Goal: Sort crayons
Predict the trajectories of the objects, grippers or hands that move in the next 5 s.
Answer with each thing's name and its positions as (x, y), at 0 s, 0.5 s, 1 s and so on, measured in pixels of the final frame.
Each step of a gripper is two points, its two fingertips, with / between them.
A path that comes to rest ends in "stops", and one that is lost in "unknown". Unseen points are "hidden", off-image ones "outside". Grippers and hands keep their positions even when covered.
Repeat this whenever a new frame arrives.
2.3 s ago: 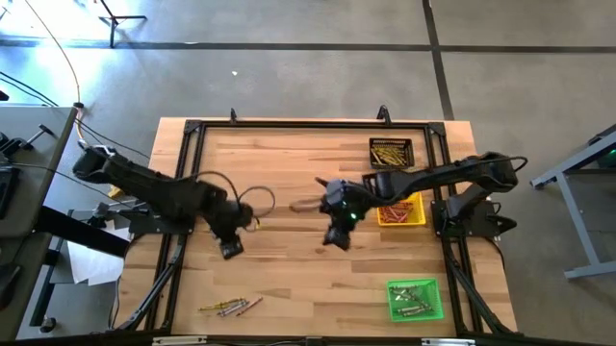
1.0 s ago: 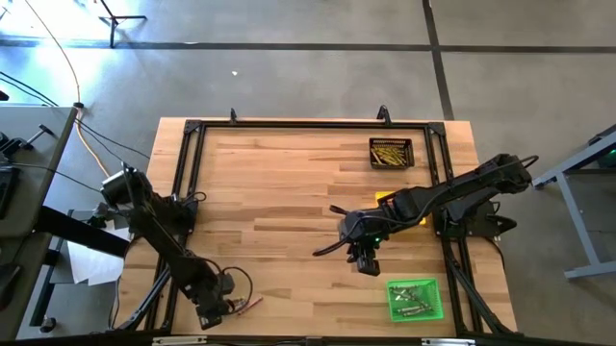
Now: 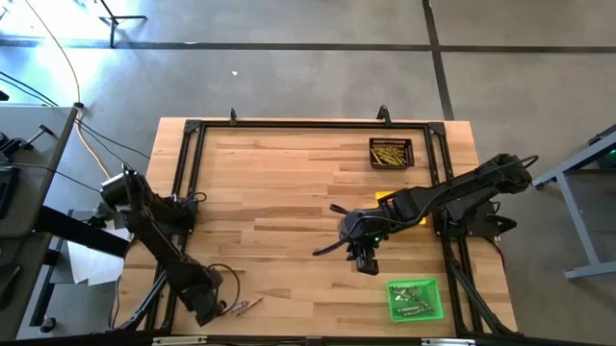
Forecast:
yellow crayon: hidden (254, 242) (272, 217) (291, 197) (301, 195) (305, 196) (305, 196) hidden hidden hidden (382, 153)
yellow crayon: (234, 271) hidden hidden hidden hidden hidden (236, 174) (237, 165) (236, 162) (236, 159) (236, 157)
robot's left gripper: (189, 304)/(189, 304) (232, 286)/(232, 286) (272, 223)/(272, 223) (295, 200)/(295, 200) (314, 204)/(314, 204) (318, 204)/(318, 204) (314, 206)/(314, 206) (312, 213)/(312, 213) (310, 215)/(310, 215) (309, 219)/(309, 219) (301, 193)/(301, 193)
robot's right gripper: (349, 259)/(348, 253) (350, 257)/(350, 251) (314, 211)/(317, 207) (302, 194)/(306, 187) (297, 192)/(302, 186) (300, 192)/(301, 191) (304, 192)/(304, 191) (322, 195)/(322, 195) (380, 193)/(380, 193) (386, 150)/(386, 150) (383, 145)/(384, 145)

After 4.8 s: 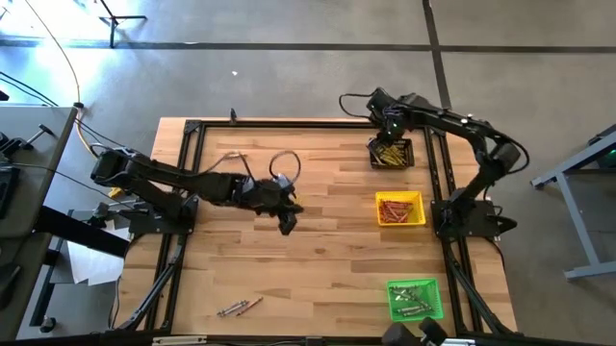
yellow crayon: (236, 157) hidden hidden hidden hidden hidden hidden hidden hidden (236, 158) (261, 149)
robot's left gripper: (304, 212)/(304, 212) (294, 180)/(294, 180) (269, 171)/(269, 171) (247, 155)/(249, 161) (236, 155)/(239, 161) (233, 157)/(236, 163) (233, 154)/(237, 159) (231, 155)/(234, 159) (230, 161)/(234, 165) (231, 163)/(232, 164) (240, 159)/(240, 159)
robot's right gripper: (383, 143)/(384, 143) (382, 146)/(384, 144) (342, 167)/(344, 165) (321, 180)/(323, 178) (320, 182)/(322, 180) (323, 171)/(325, 169) (325, 165)/(327, 163) stops

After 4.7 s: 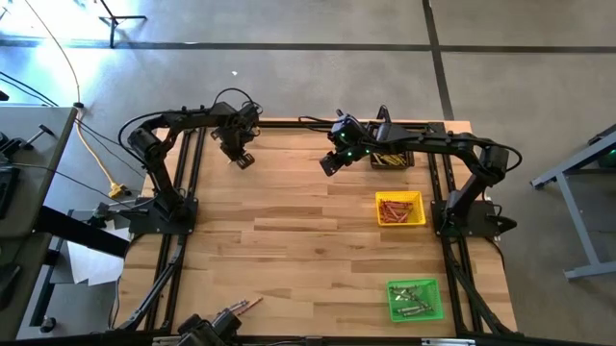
yellow crayon: (236, 158) (277, 143) (295, 129) (301, 129) (306, 133) (308, 130) (333, 120) (354, 136) (376, 152) hidden hidden
robot's left gripper: (233, 160)/(234, 160) (267, 152)/(267, 152) (294, 134)/(294, 134) (301, 136)/(301, 136) (304, 142)/(304, 142) (306, 135)/(307, 137) (300, 138)/(303, 141) (296, 140)/(299, 144) (298, 144)/(300, 147) (292, 153)/(295, 156) (233, 200)/(234, 204)
robot's right gripper: (324, 164)/(326, 163) (319, 158)/(321, 157) (302, 135)/(305, 133) (301, 131)/(306, 128) (301, 129)/(307, 127) (306, 130)/(306, 130) (328, 121)/(328, 121) (390, 152)/(391, 152) (394, 139)/(394, 139) (390, 149)/(393, 144) (357, 183)/(360, 178)

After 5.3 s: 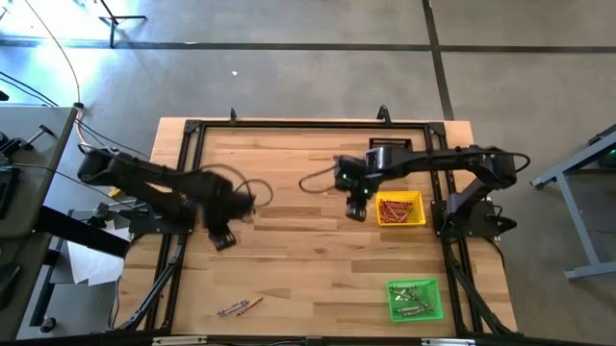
red crayon: (249, 307) (249, 307) hidden hidden hidden hidden (270, 290) hidden hidden (314, 190) (319, 185)
gray crayon: (231, 308) (231, 308) (231, 308) (231, 307) (228, 304) (226, 301) (223, 293) stops
gray crayon: (235, 309) (235, 309) (235, 309) (234, 308) (232, 306) (230, 304) (226, 295) stops
robot's left gripper: (216, 233)/(218, 238) (245, 304)/(247, 308) (254, 316)/(255, 320) (255, 305)/(255, 307) (253, 304)/(253, 306) (255, 289)/(255, 291) (271, 284)/(271, 286) (282, 275)/(282, 275) (298, 243)/(298, 243) (315, 189)/(315, 189) (320, 184)/(320, 184)
robot's right gripper: (348, 206)/(350, 200) (355, 220)/(355, 213) (353, 225)/(353, 218) (350, 227)/(351, 220) (350, 231)/(351, 224) (349, 231)/(351, 224) (349, 231)/(351, 224) (350, 233)/(352, 227) (351, 200)/(354, 194) (345, 182)/(349, 176) (331, 183)/(335, 174)

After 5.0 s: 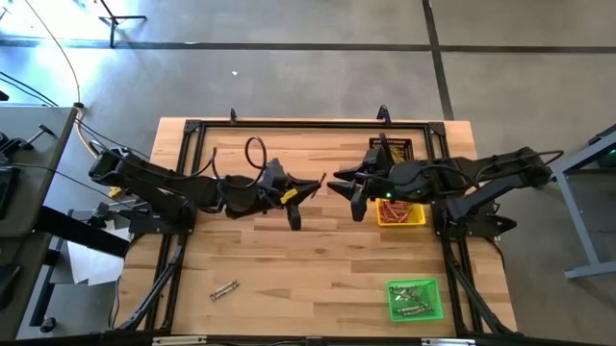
red crayon: (319, 185) (320, 185) (319, 187) (321, 187) (324, 185) hidden hidden (396, 212) stops
robot's left gripper: (320, 184)/(320, 184) (321, 184)/(321, 184) (321, 185)/(321, 185) (320, 186)/(320, 186) (320, 190)/(322, 196) (320, 197)/(322, 204) (321, 196)/(322, 204) (282, 254)/(284, 258) (239, 305)/(241, 307) (232, 292)/(234, 294) (228, 288)/(230, 290)
robot's right gripper: (331, 183)/(335, 174) (324, 180)/(329, 172) (315, 183)/(320, 175) (317, 179)/(319, 177) (351, 169)/(352, 168) (394, 203)/(394, 202) (390, 208)/(391, 204) (366, 226)/(368, 222) (354, 227)/(355, 222) stops

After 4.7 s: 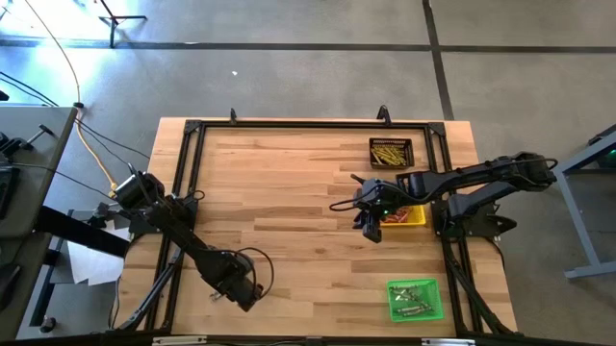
gray crayon: (223, 288) hidden hidden hidden hidden hidden (198, 238) stops
gray crayon: (226, 292) (226, 292) (226, 292) (226, 292) (225, 292) (223, 290) (222, 289) (227, 290) (244, 275) (286, 229) (309, 203)
robot's left gripper: (230, 291)/(233, 293) (228, 287)/(230, 290) (224, 289)/(229, 294) (226, 295)/(230, 301) (228, 299)/(232, 304) (221, 286)/(225, 291) (219, 285)/(223, 290) (222, 288)/(223, 289) (234, 280)/(234, 280) (284, 231)/(284, 231) (312, 201)/(312, 201)
robot's right gripper: (354, 227)/(354, 222) (354, 227)/(354, 222) (353, 226)/(354, 221) (353, 226)/(354, 221) (353, 225)/(353, 220) (351, 225)/(352, 220) (351, 225)/(352, 220) (351, 225)/(352, 220) (349, 224)/(350, 220) (326, 199)/(329, 196) (323, 193)/(325, 191)

